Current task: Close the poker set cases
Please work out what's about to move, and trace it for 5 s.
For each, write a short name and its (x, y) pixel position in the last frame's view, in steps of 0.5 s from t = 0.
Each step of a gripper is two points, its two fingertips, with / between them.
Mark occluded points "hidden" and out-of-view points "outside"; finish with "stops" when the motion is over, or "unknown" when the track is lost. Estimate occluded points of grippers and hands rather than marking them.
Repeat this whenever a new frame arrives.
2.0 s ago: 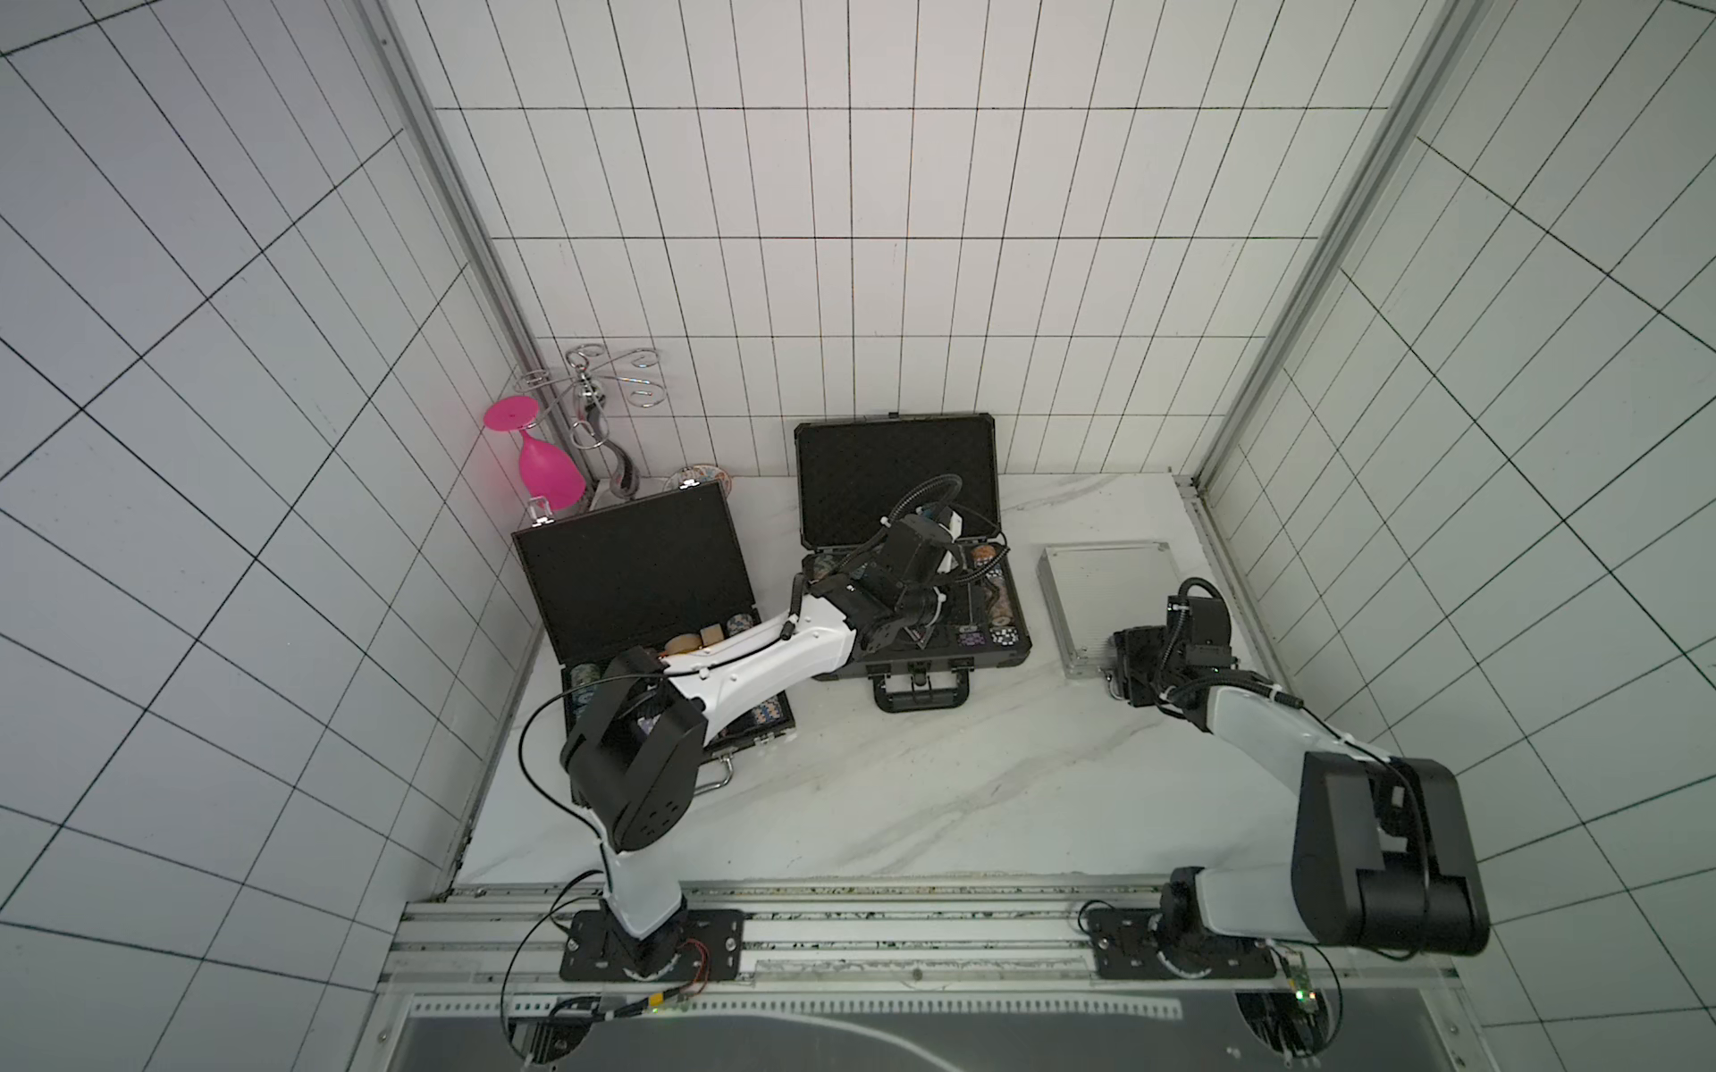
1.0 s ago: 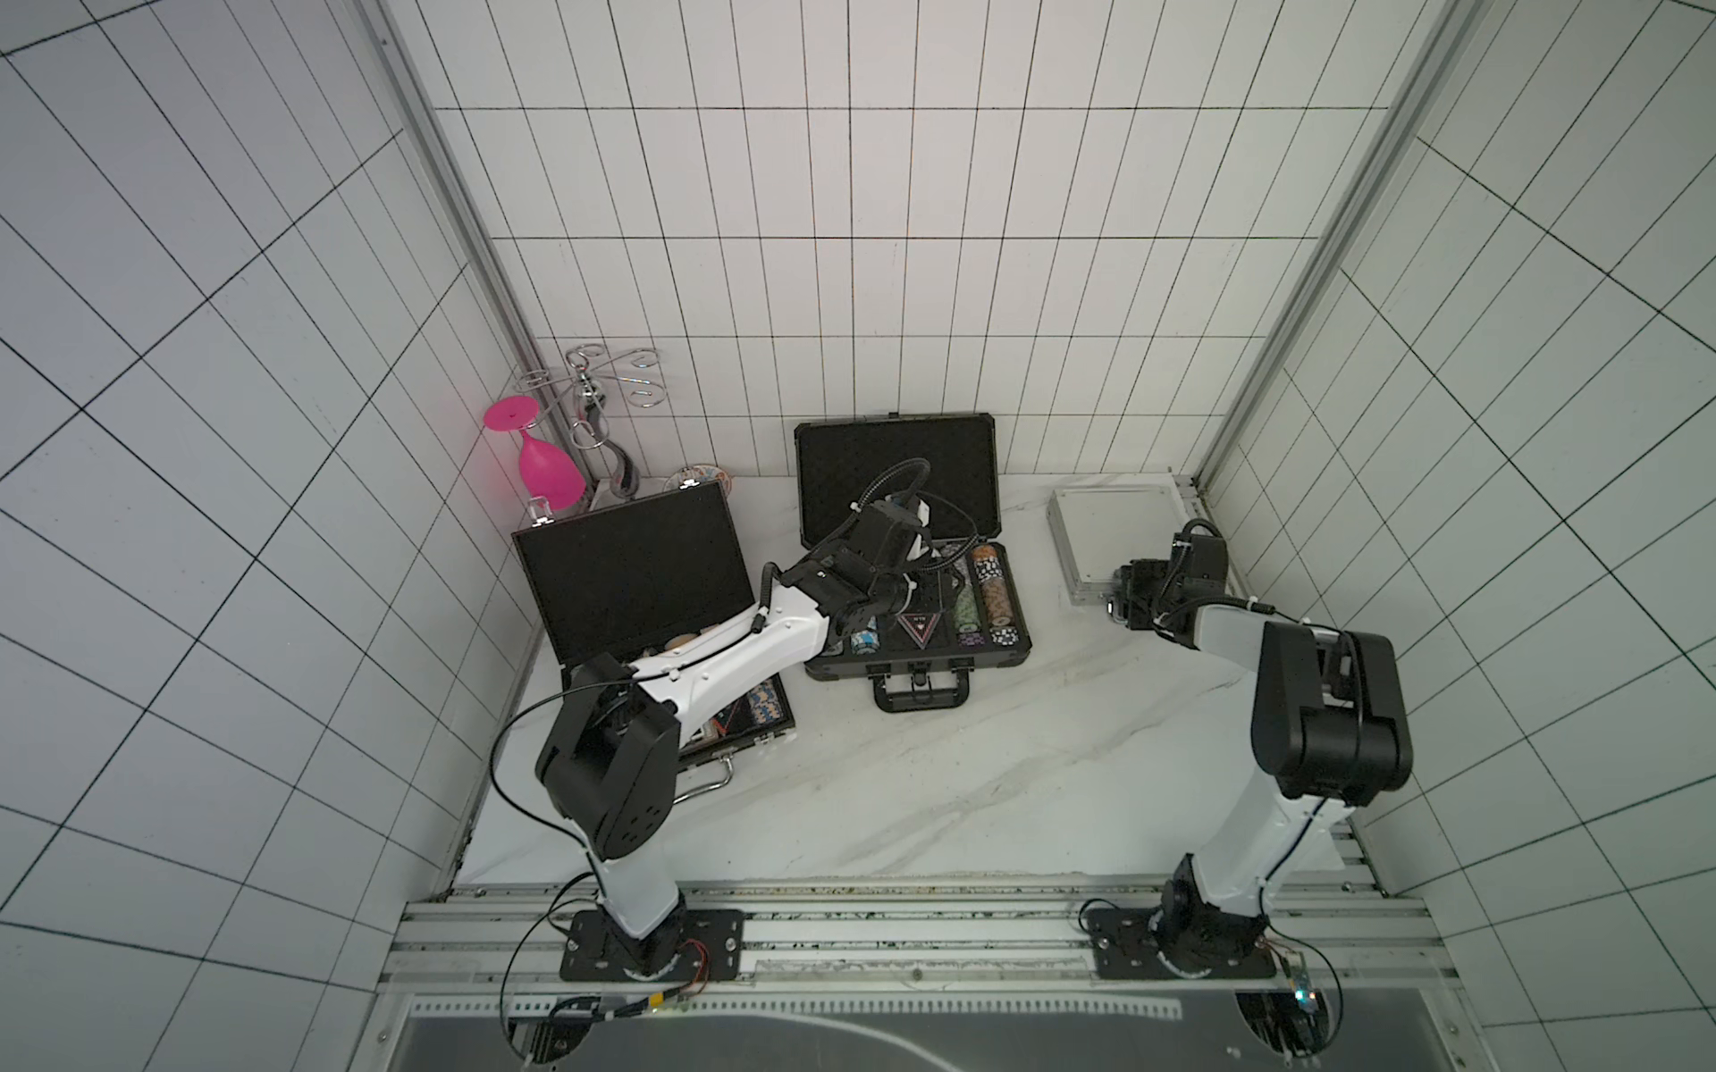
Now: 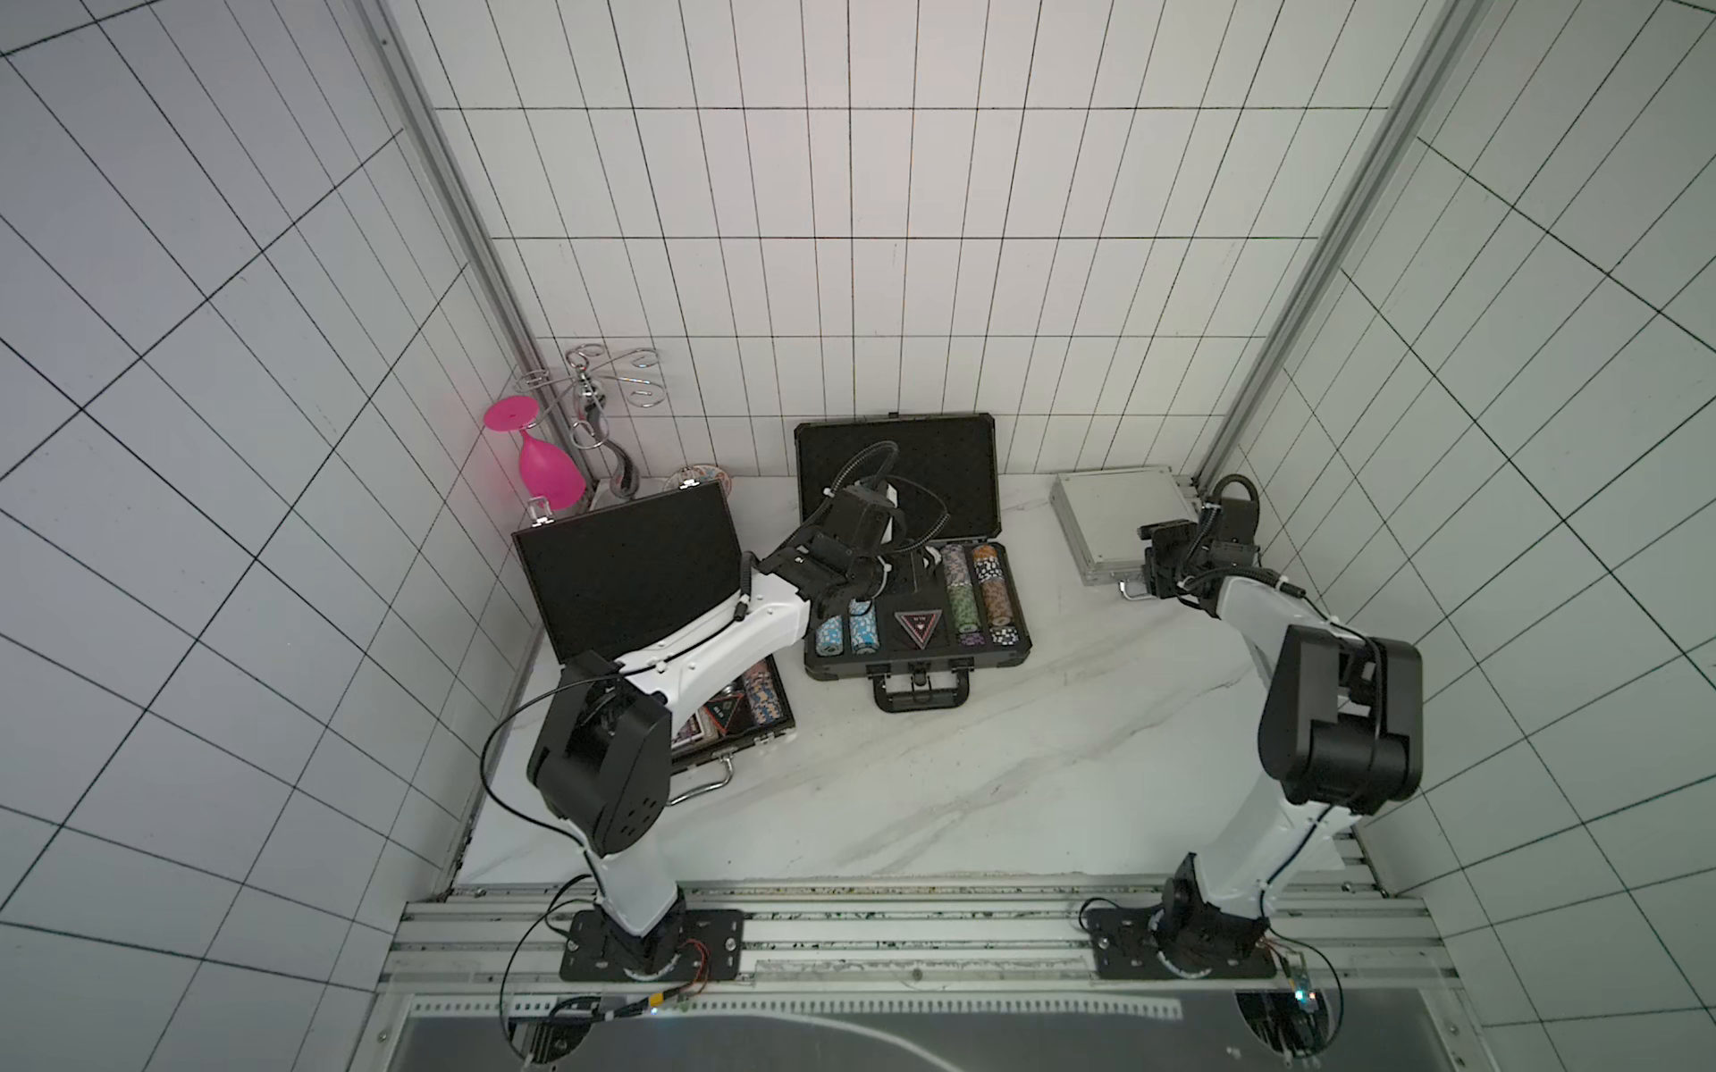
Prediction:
dark grey poker case with black handle: (909, 555) (909, 555) (909, 555) (909, 555) (911, 557) (925, 576) (959, 611) (976, 632) stops
left gripper: (904, 563)/(898, 584) (842, 540)/(837, 559) (815, 529)/(811, 549) (812, 528)/(810, 549) (814, 531)/(811, 552) (827, 547)/(825, 567) (859, 575)/(856, 597) (874, 590)/(871, 612) (874, 575)/(872, 598) (874, 543)/(875, 559) (877, 526)/(880, 541)
right gripper: (1142, 533)/(1147, 571) (1044, 528)/(1052, 550) (1003, 520)/(1010, 540) (1000, 511)/(1005, 538) (1000, 509)/(1004, 536) (1015, 527)/(1018, 554) (1047, 562)/(1050, 589) (1064, 579)/(1067, 606) stops

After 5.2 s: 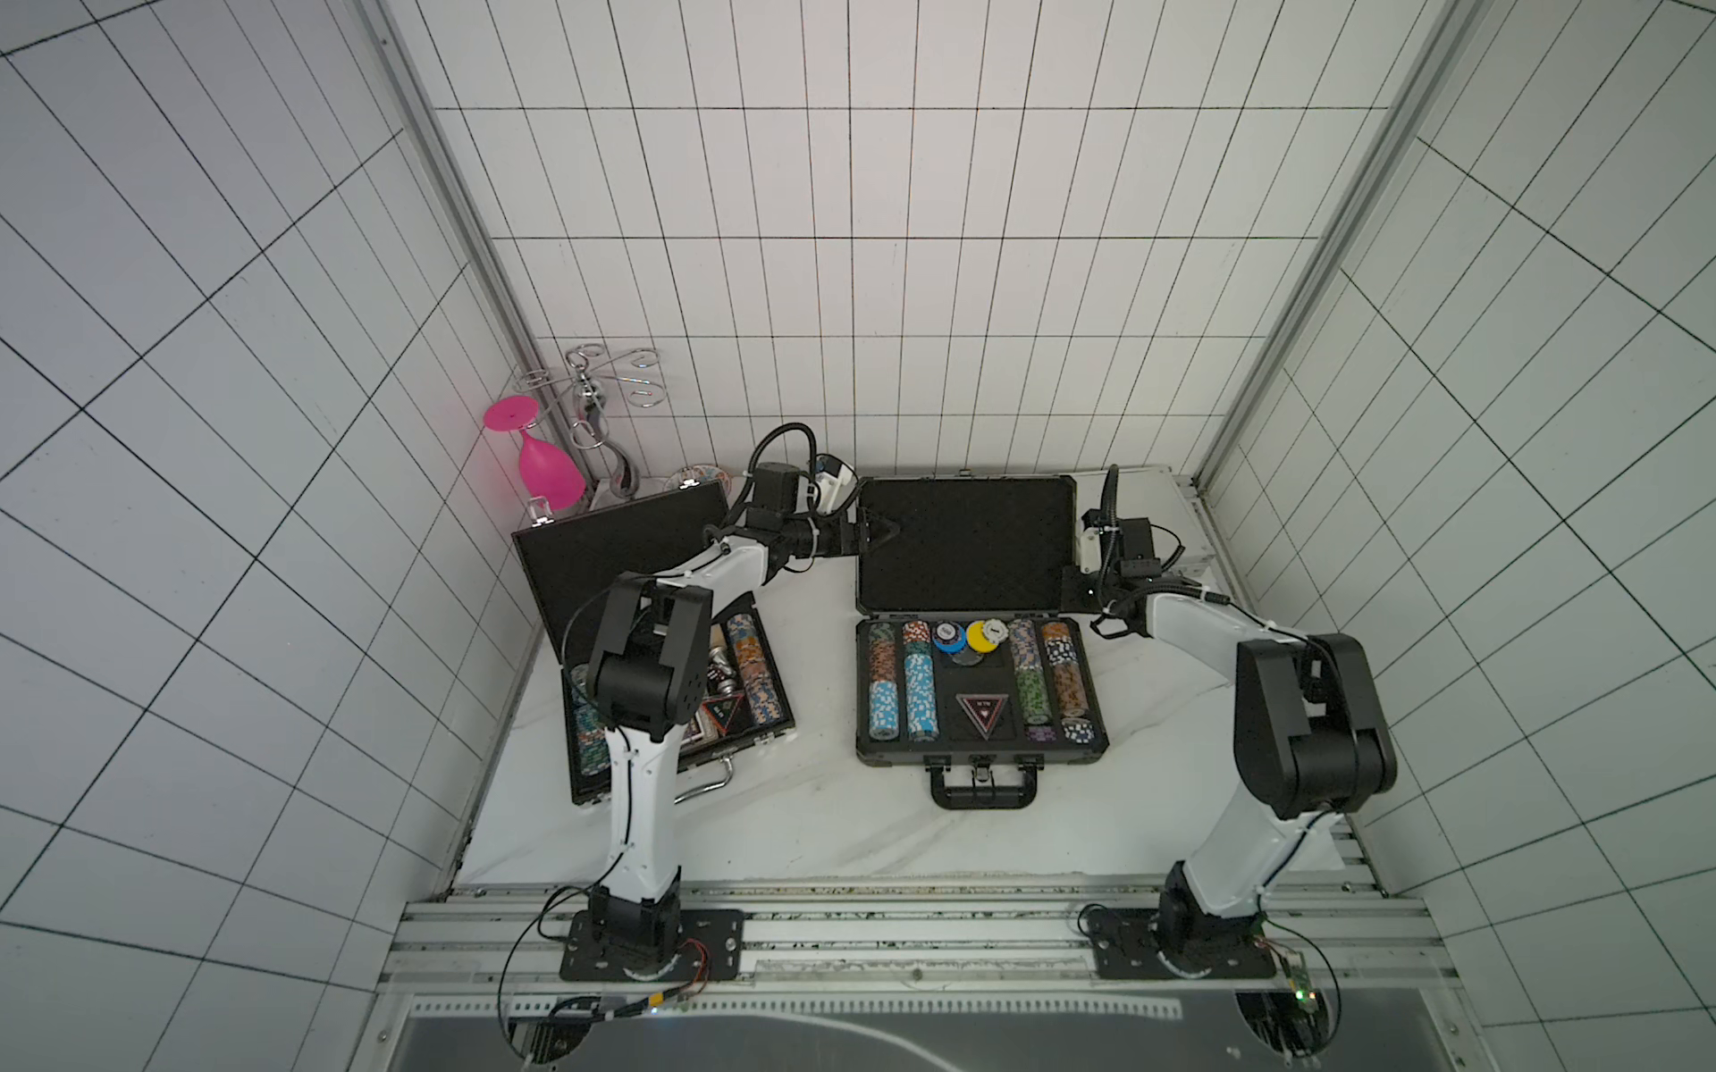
dark grey poker case with black handle: (976, 632) (977, 635) (979, 638) (981, 649) (981, 658) (983, 674) (984, 682) stops
left gripper: (879, 523)/(882, 539) (882, 522)/(884, 538) (885, 520)/(888, 536) (887, 545)/(889, 563) (885, 571)/(888, 588) (876, 621)/(877, 639) (868, 667)/(868, 688) (857, 661)/(854, 681) (854, 659)/(849, 681) (861, 657)/(855, 682) (880, 644)/(875, 671)
right gripper: (1064, 574)/(1067, 603) (1069, 575)/(1068, 600) (1075, 590)/(1070, 608) (1083, 624)/(1083, 645) (1086, 638)/(1091, 661) (1086, 640)/(1091, 664) (1095, 656)/(1096, 678) (1111, 668)/(1109, 691) (1115, 679)/(1115, 701) (1118, 684)/(1121, 703) (1115, 662)/(1119, 681)

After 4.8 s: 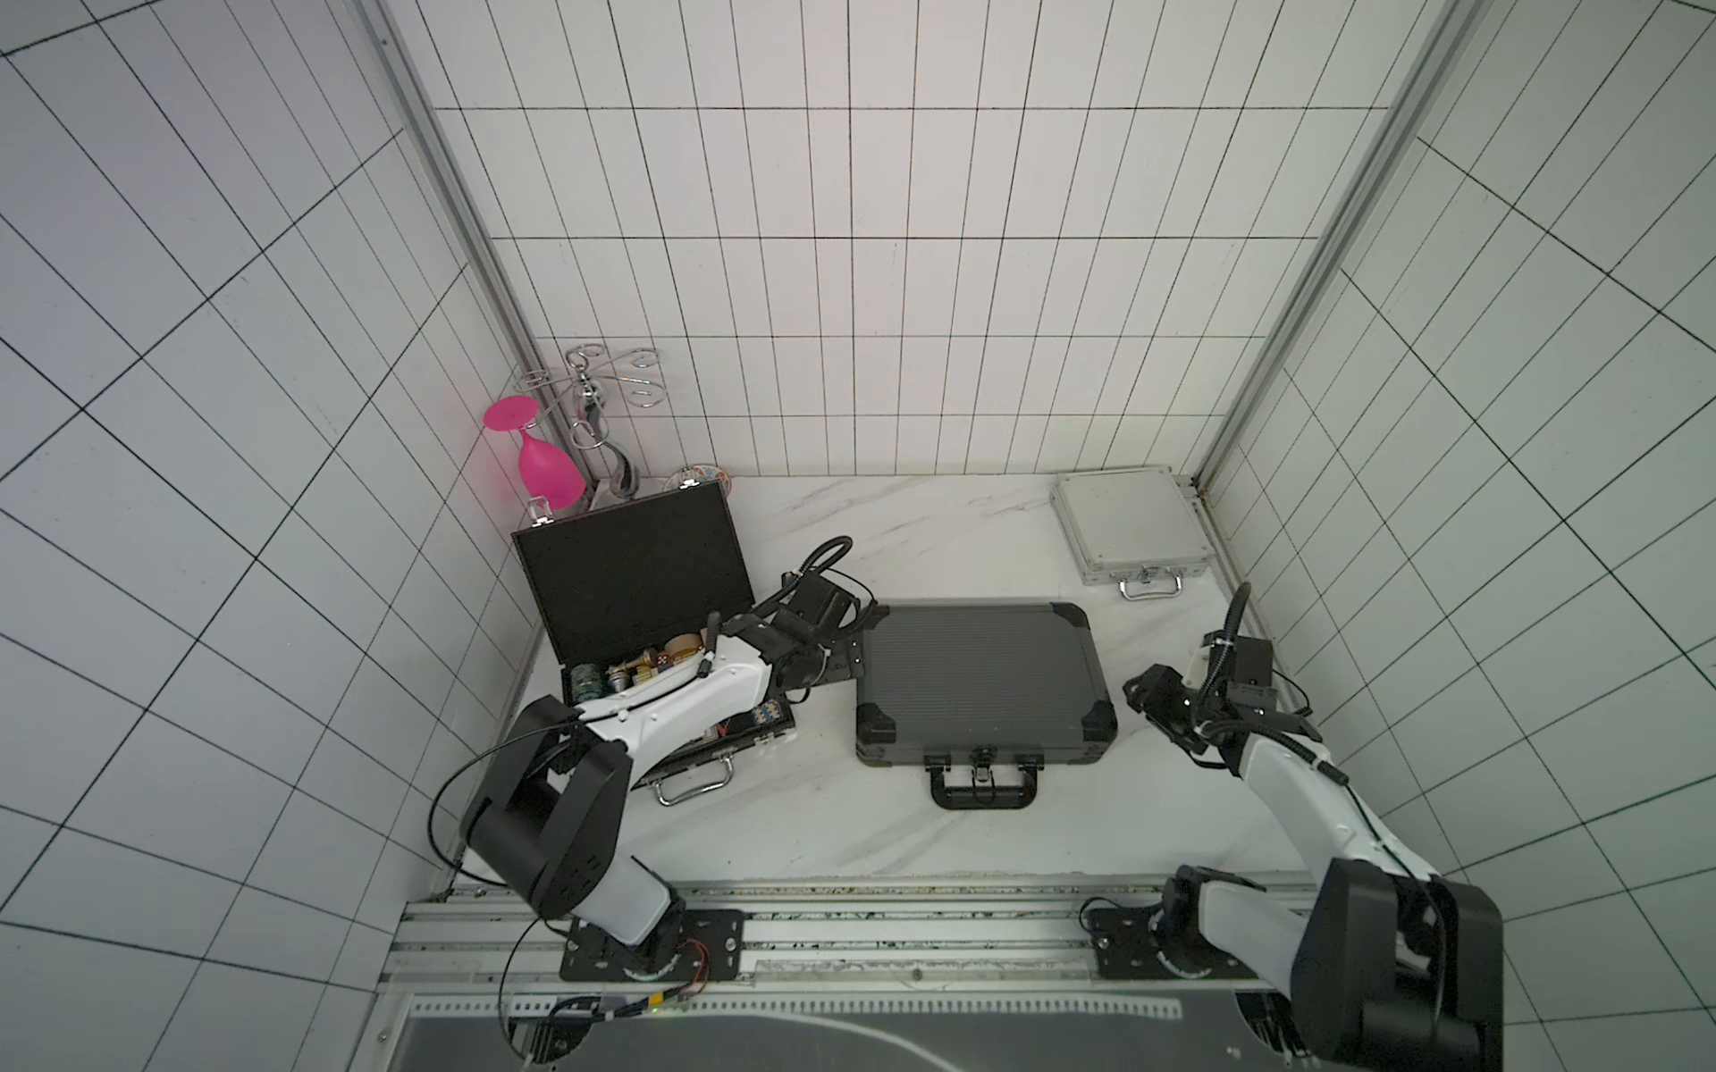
dark grey poker case with black handle: (981, 689) (981, 689) (981, 689) (974, 672) (955, 631) (944, 614) stops
left gripper: (869, 646)/(863, 673) (898, 641)/(893, 667) (902, 653)/(893, 678) (894, 633)/(884, 656) (879, 583)/(871, 604) (885, 576)/(878, 598) (905, 610)/(902, 633) (920, 621)/(915, 645) (954, 628)/(947, 652) stops
right gripper: (1126, 681)/(1129, 699) (1099, 635)/(1105, 654) (1080, 646)/(1088, 664) (1066, 626)/(1074, 644) (1042, 578)/(1050, 597) (1028, 578)/(1034, 599) (1032, 621)/(1037, 643) (1002, 675)/(1008, 694) (984, 695)/(989, 713) (968, 695)/(973, 714) (961, 690)/(967, 709)

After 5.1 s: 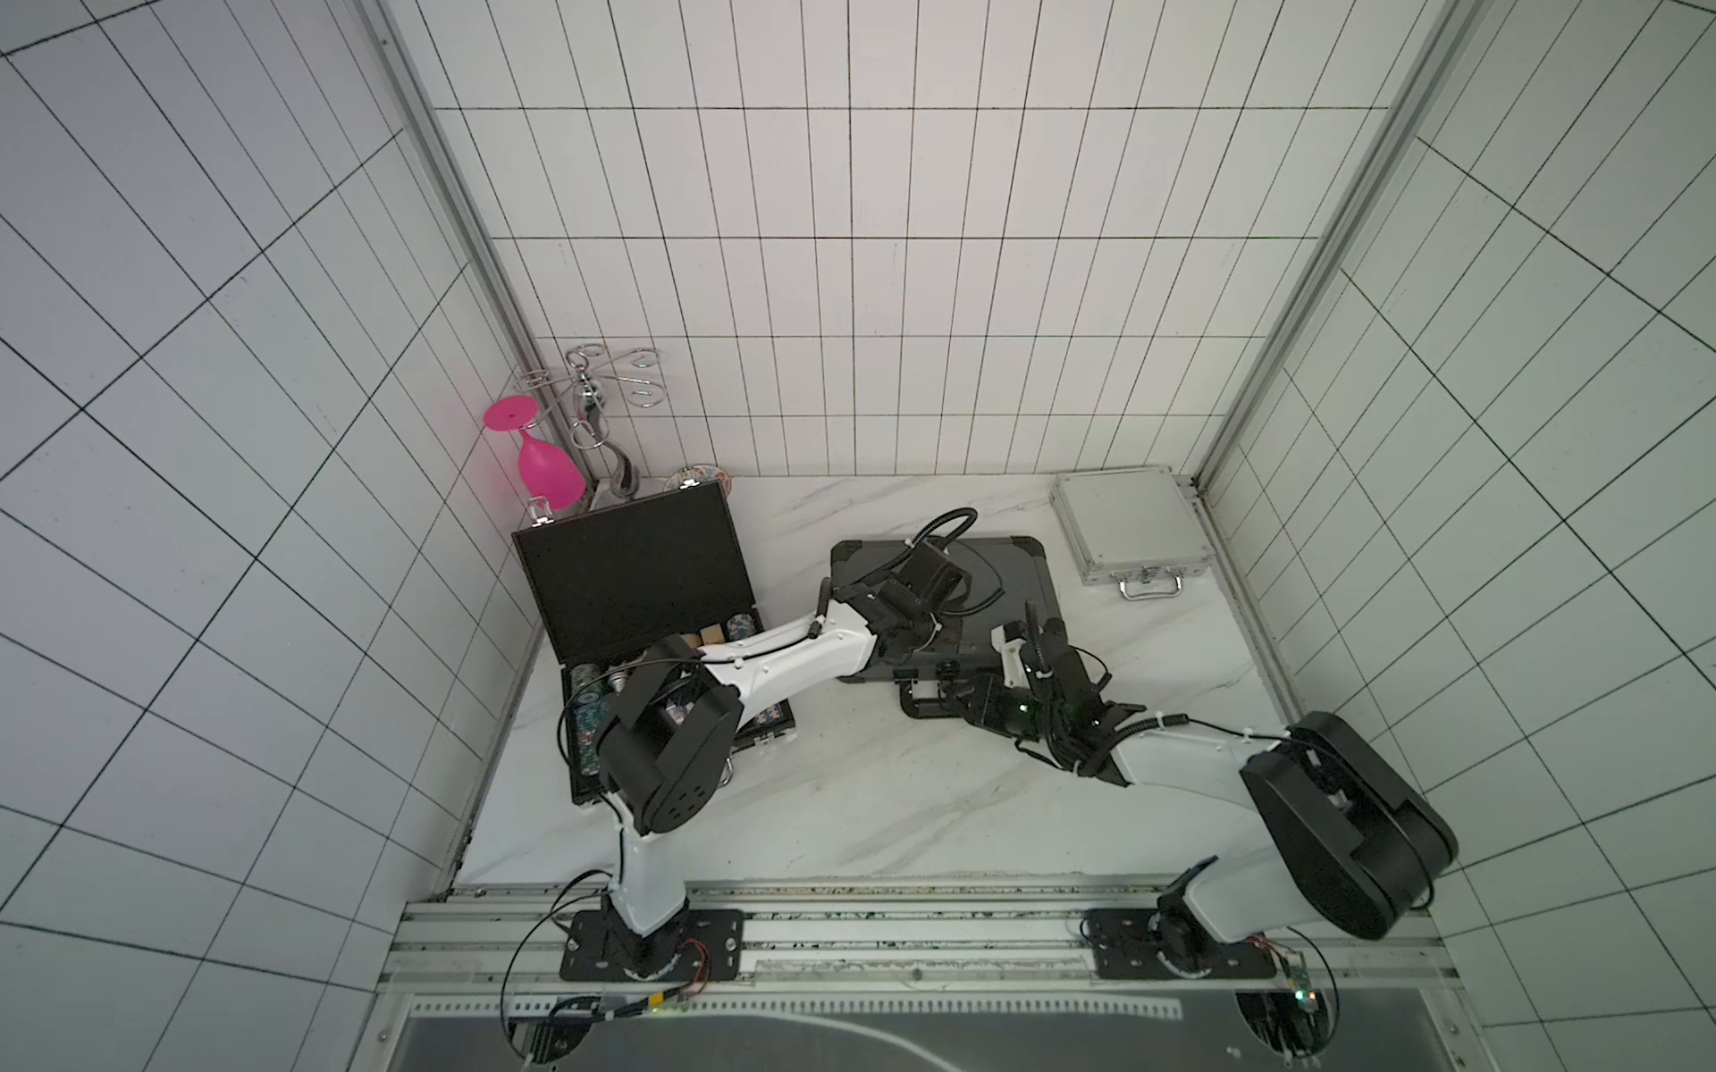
right gripper: (960, 689)/(965, 708) (965, 689)/(968, 708) (944, 697)/(949, 716) (931, 681)/(936, 700) (936, 669)/(938, 688) (936, 667)/(938, 686) (936, 665)/(938, 684) (936, 662)/(938, 681) (937, 661)/(940, 680) (943, 657)/(946, 676) (952, 660)/(955, 679)

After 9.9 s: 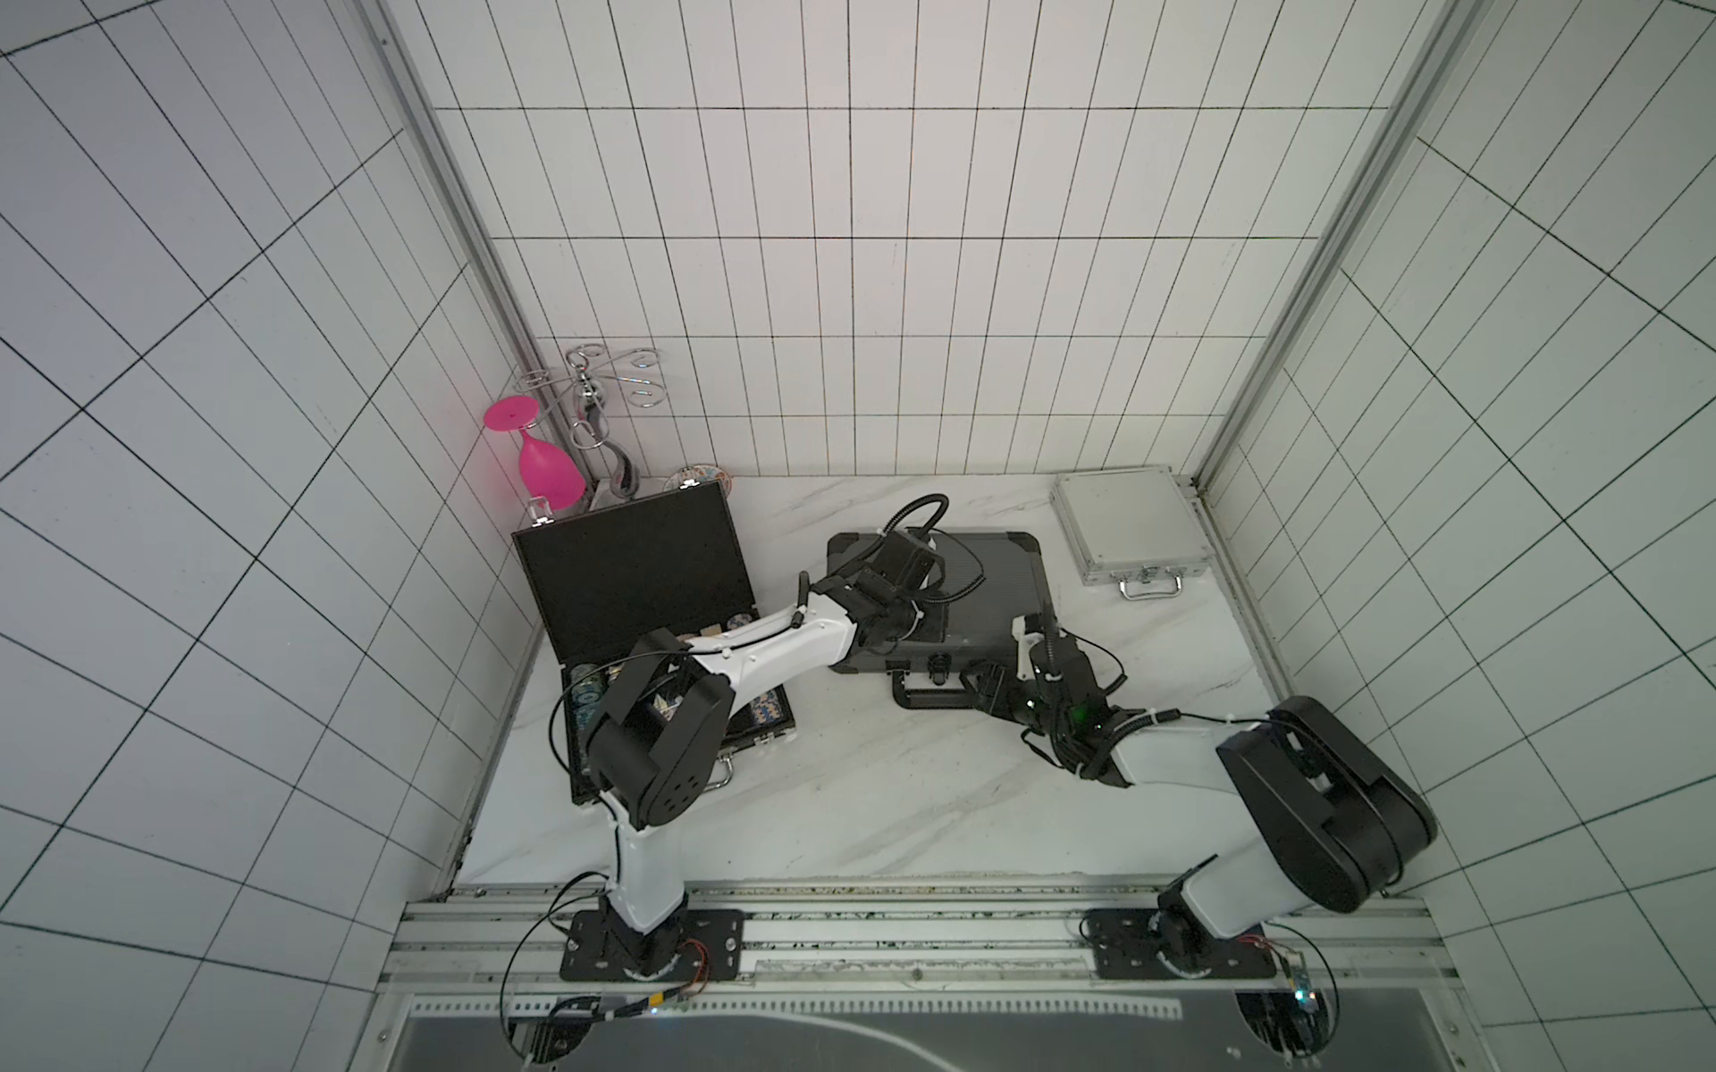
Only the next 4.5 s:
left gripper: (949, 614)/(944, 638) (952, 622)/(944, 646) (882, 710)/(877, 732) (904, 694)/(896, 718) (910, 685)/(902, 709) (916, 676)/(908, 700) stops
right gripper: (971, 673)/(976, 694) (971, 675)/(976, 697) (971, 675)/(976, 697) (973, 673)/(979, 694) (971, 671)/(977, 691) (968, 669)/(975, 689) (965, 667)/(973, 686) (953, 679)/(962, 698) (935, 672)/(946, 691) (933, 670)/(944, 689)

